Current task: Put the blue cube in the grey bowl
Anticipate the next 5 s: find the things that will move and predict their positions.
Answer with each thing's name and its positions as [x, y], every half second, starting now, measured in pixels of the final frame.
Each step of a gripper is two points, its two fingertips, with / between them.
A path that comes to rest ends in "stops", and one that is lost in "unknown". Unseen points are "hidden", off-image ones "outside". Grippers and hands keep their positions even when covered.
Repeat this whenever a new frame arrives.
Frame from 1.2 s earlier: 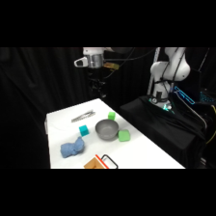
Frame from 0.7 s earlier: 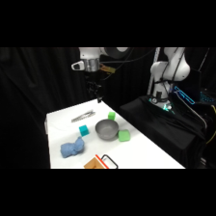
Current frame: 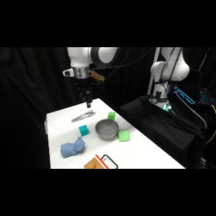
blue cube: [84, 131] [84, 131] [84, 131] [84, 131] [84, 131] [84, 131] [83, 131] [86, 125] [89, 119] [93, 114] [101, 117]
gripper: [83, 101]/[88, 107] [78, 109]/[82, 116] [76, 114]/[80, 121] [78, 118]/[81, 125] [80, 122]/[83, 130] [81, 126]/[84, 133] [82, 129]/[84, 133] [81, 125]/[82, 129] [84, 116]/[86, 120] [92, 113]/[95, 116] [100, 115]/[103, 118]

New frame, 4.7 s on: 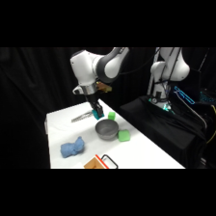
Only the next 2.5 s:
blue cube: [98, 114] [103, 119] [107, 124] [107, 127] [107, 129] [107, 131]
gripper: [96, 113]/[99, 116] [101, 118]/[105, 121] [104, 123]/[108, 126] [103, 123]/[109, 129] [104, 120]/[112, 127] [104, 111]/[112, 116]

